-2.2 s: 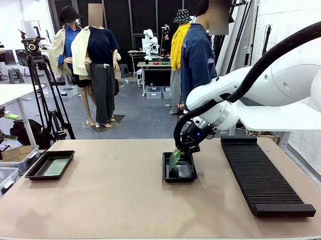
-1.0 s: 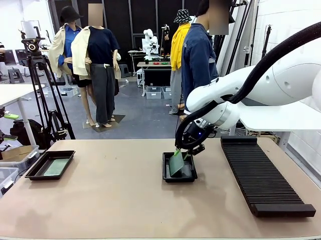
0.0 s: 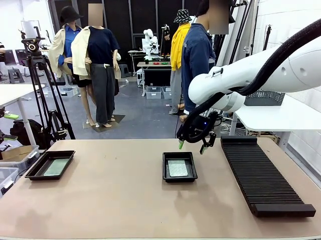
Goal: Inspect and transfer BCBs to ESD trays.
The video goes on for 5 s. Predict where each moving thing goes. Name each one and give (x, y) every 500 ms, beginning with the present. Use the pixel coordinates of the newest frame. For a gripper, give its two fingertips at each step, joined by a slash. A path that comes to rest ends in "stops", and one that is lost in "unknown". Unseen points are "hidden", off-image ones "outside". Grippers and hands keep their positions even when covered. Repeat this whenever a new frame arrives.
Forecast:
robot's left gripper: (18, 119)/(16, 138) (18, 119)/(16, 138) (18, 119)/(16, 138) (18, 119)/(16, 138) (26, 115)/(24, 133) (46, 111)/(40, 128) (73, 107)/(63, 124) (100, 113)/(84, 127) (113, 121)/(93, 132) (133, 131)/(111, 139) (149, 143)/(126, 149)
robot's right gripper: (200, 154)/(180, 149) (200, 154)/(180, 149) (200, 154)/(180, 149) (200, 154)/(180, 149) (202, 151)/(183, 145) (223, 144)/(205, 134) (242, 135)/(228, 121) (251, 136)/(242, 119) (251, 134)/(246, 115) (257, 135)/(255, 115) (259, 138)/(258, 118)

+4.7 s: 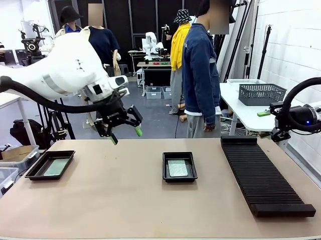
robot's left gripper: (141, 136)/(119, 143) (153, 148)/(130, 153) (164, 156)/(142, 161) (172, 160)/(151, 165) (178, 162)/(157, 168) (178, 160)/(158, 166) (177, 160)/(159, 166) (175, 164)/(162, 168) (170, 166)/(166, 167) stops

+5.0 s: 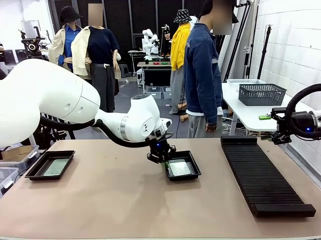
green circuit board: (179, 167) (179, 167) (166, 165) (153, 164) (142, 163) (130, 163) (122, 164) (113, 165) (104, 166) (101, 167) (98, 167)
black plastic tray: (181, 166) (180, 166) (166, 164) (153, 162) (140, 162) (128, 161) (118, 162) (108, 163) (99, 164) (96, 165) (94, 165)
robot's left gripper: (168, 167)/(167, 167) (167, 167)/(167, 167) (158, 164)/(158, 164) (142, 163)/(141, 163) (127, 160)/(126, 161) (115, 160)/(115, 160) (105, 163)/(105, 163) (95, 164)/(95, 164) (88, 164)/(88, 164) (83, 164)/(82, 164) (85, 164)/(78, 164)

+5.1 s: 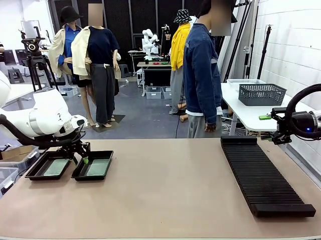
robot's left gripper: (86, 163)/(77, 164) (87, 156)/(70, 157) (88, 154)/(69, 156) (88, 154)/(69, 156) (88, 154)/(69, 156) (88, 154)/(69, 156) (87, 136)/(68, 141) (66, 120)/(50, 130) (47, 115)/(39, 131) (41, 117)/(38, 135) (40, 113)/(37, 132)

